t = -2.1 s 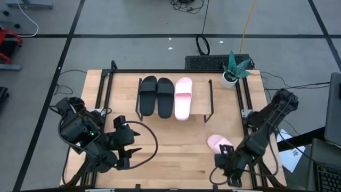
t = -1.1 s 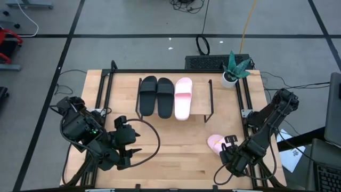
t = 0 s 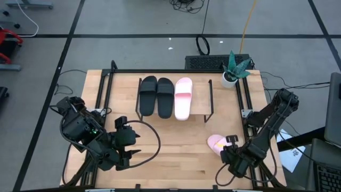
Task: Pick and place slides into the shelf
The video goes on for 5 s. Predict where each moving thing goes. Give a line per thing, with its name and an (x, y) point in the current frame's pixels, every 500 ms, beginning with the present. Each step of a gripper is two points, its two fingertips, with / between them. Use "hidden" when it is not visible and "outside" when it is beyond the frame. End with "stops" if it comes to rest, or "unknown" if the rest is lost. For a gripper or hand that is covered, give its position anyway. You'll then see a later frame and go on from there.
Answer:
robot's right gripper: (229, 158)/(228, 155) (228, 155)/(228, 152) (228, 153)/(228, 149) (228, 155)/(228, 152) (228, 154)/(228, 151) (229, 153)/(228, 150) (227, 149)/(227, 146) (226, 152)/(226, 149) (224, 148)/(224, 145) (221, 143)/(221, 140) (224, 144)/(224, 140)

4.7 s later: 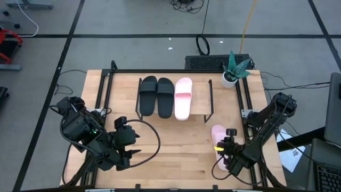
pink slide sandal: (221, 148) (221, 148) (221, 147) (221, 146) (220, 145) (218, 146) (215, 147) (209, 135) (202, 108) (203, 97) (203, 97)
robot's right gripper: (221, 143)/(222, 140) (224, 144)/(224, 140) (223, 144)/(224, 140) (223, 143)/(223, 139) (223, 139)/(223, 138) (225, 134)/(225, 134) (222, 139)/(222, 139) (211, 126)/(211, 126) (206, 97)/(206, 97) (207, 85)/(207, 85) (207, 89)/(207, 89)

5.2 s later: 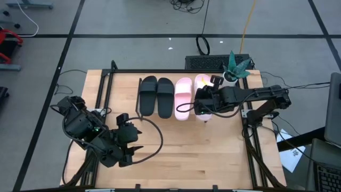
robot's right gripper: (206, 88)/(206, 88) (203, 87)/(203, 87) (203, 90)/(203, 90) (203, 90)/(203, 90) (205, 89)/(205, 89) (202, 89)/(202, 89) (202, 90)/(202, 90) (203, 90)/(203, 90) (203, 89)/(203, 89) (203, 93)/(204, 92) (203, 95)/(203, 91)

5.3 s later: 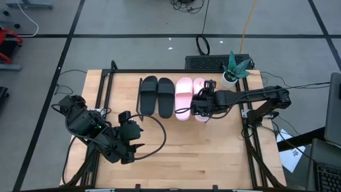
robot's left gripper: (143, 131)/(144, 144) (143, 131)/(144, 144) (126, 148)/(124, 162) (135, 171)/(134, 185) (138, 139)/(136, 151) (123, 128)/(118, 139) (125, 128)/(120, 138) (126, 123)/(121, 133) (129, 125)/(125, 134) (129, 123)/(125, 132) (130, 121)/(127, 129)
robot's right gripper: (203, 96)/(204, 90) (203, 100)/(204, 94) (212, 115)/(214, 108) (214, 131)/(215, 123) (220, 114)/(221, 107) (227, 112)/(227, 105) (224, 121)/(222, 115) (222, 120)/(221, 115) (218, 123)/(217, 118) (217, 121)/(216, 115) (215, 121)/(215, 116)

